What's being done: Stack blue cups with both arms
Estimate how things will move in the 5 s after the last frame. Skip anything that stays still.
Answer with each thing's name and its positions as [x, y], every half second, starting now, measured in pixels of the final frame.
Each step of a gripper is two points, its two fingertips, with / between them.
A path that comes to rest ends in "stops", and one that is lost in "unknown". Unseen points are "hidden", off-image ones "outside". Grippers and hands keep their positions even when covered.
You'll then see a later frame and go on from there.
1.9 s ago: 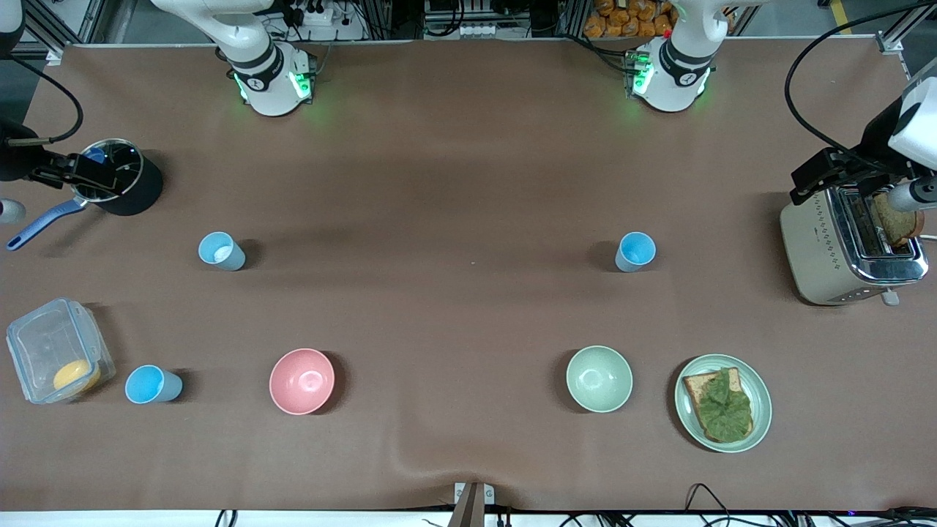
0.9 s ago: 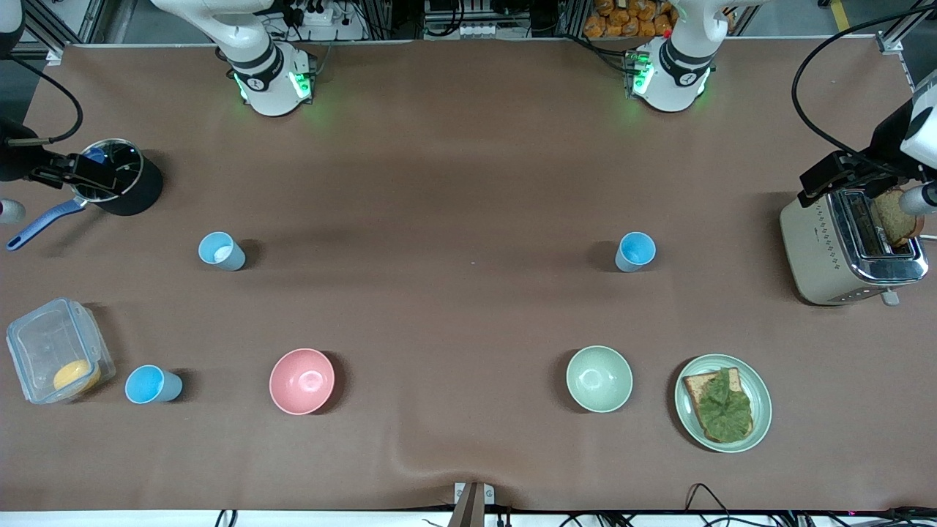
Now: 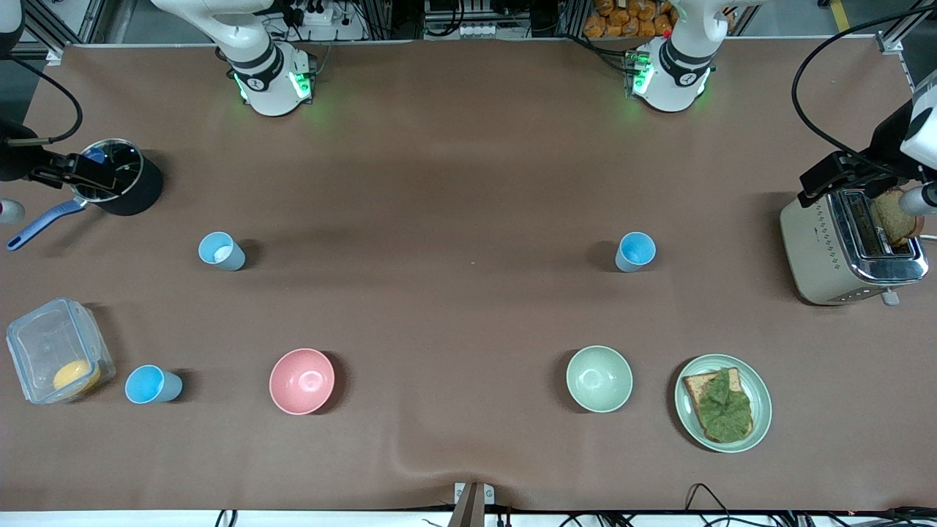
light blue plastic cup: [221, 250] [221, 250] [221, 250] [221, 250] [221, 250] [221, 250] [221, 250] [222, 250] [235, 249] [300, 250] [411, 251]
robot's left gripper: [804, 203]/[865, 194] [804, 203]/[865, 194] [804, 203]/[865, 194] [804, 203]/[865, 194] [801, 203]/[862, 194] [784, 220]/[843, 213] [744, 227]/[798, 221] [700, 252]/[749, 250] [676, 264]/[720, 262] [650, 261]/[691, 261] [645, 259]/[685, 260]
robot's right gripper: [65, 183]/[120, 189] [65, 183]/[120, 189] [65, 182]/[120, 188] [80, 194]/[133, 202] [117, 234]/[161, 244] [154, 248]/[194, 253] [169, 248]/[207, 251] [187, 246]/[209, 248] [214, 243]/[215, 243] [256, 249]/[257, 249] [395, 244]/[396, 244]

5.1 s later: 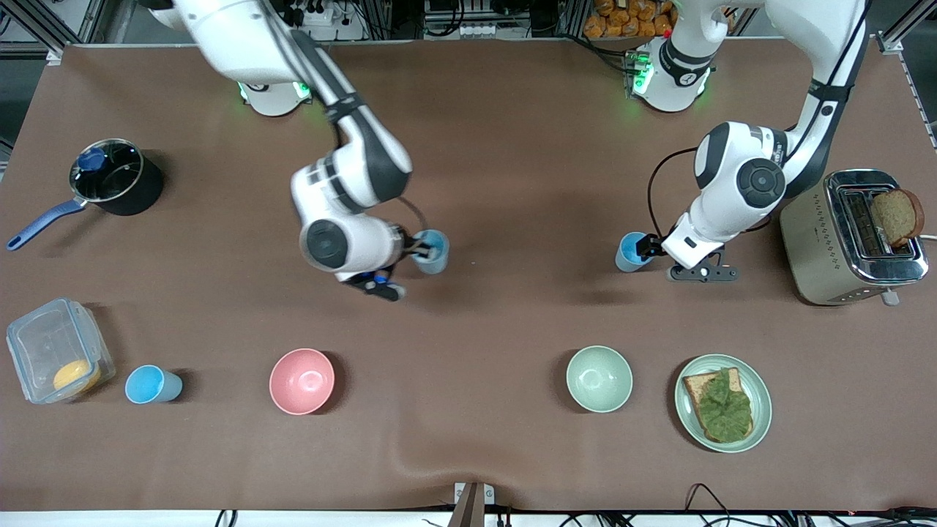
light blue plastic cup: [430, 252] [487, 242] stops
blue plastic cup: [634, 252] [634, 252] [634, 252] [638, 253] [617, 264] [537, 241] [494, 232] stops
robot's left gripper: [644, 259]/[684, 259] [638, 249]/[677, 250] [643, 249]/[665, 250] [653, 253]/[654, 253] [640, 265]/[641, 266] [545, 235]/[547, 235] [507, 231]/[509, 231] stops
robot's right gripper: [415, 242]/[416, 242] [483, 230]/[484, 230] [480, 230]/[499, 236] [414, 236]/[452, 253] [276, 257]/[317, 272] [178, 266]/[224, 273] [118, 252]/[166, 256] [72, 181]/[125, 185] [61, 178]/[116, 183] [56, 185]/[113, 189] [56, 185]/[113, 189]

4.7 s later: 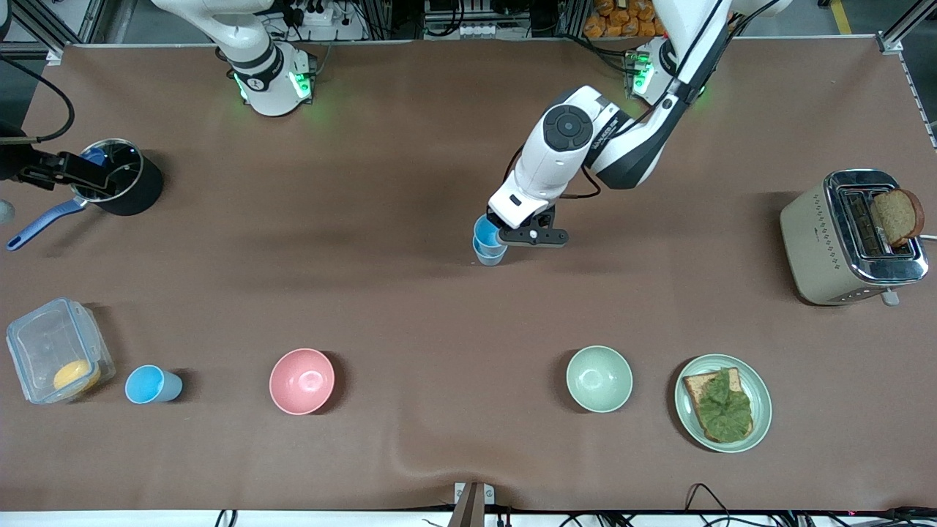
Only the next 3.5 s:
robot's left gripper: [507, 233]/[510, 233] [505, 233]/[512, 233] [532, 250]/[571, 248] [695, 252]/[738, 236] [827, 194]/[882, 180] [799, 170]/[856, 159] [773, 184]/[832, 177] [807, 196]/[869, 194]

